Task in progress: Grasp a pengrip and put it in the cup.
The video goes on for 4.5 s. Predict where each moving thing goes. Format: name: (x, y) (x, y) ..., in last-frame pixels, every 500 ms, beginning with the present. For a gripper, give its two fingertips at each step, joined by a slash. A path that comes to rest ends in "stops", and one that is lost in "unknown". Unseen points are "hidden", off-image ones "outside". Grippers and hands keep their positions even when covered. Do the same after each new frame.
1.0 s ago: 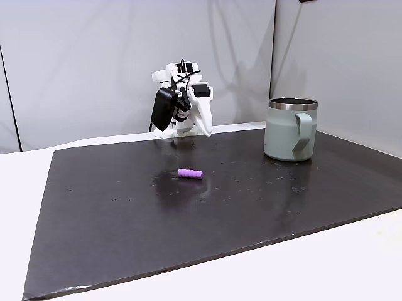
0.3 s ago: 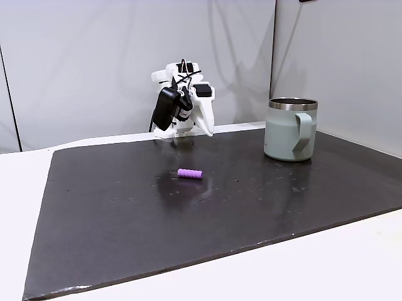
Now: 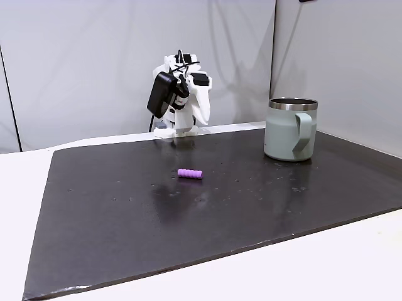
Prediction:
purple pen grip: (190, 174) (190, 174) (190, 174) (190, 174) (190, 174) (191, 171) (209, 131) hidden hidden hidden
white robot gripper: (207, 124)/(205, 124) (189, 137)/(188, 135) (180, 153)/(180, 150) (180, 156)/(179, 153) (188, 169)/(188, 163) (190, 174)/(189, 169) (208, 134)/(206, 130) (247, 112)/(239, 113) (286, 90)/(271, 95) (310, 77)/(291, 84)

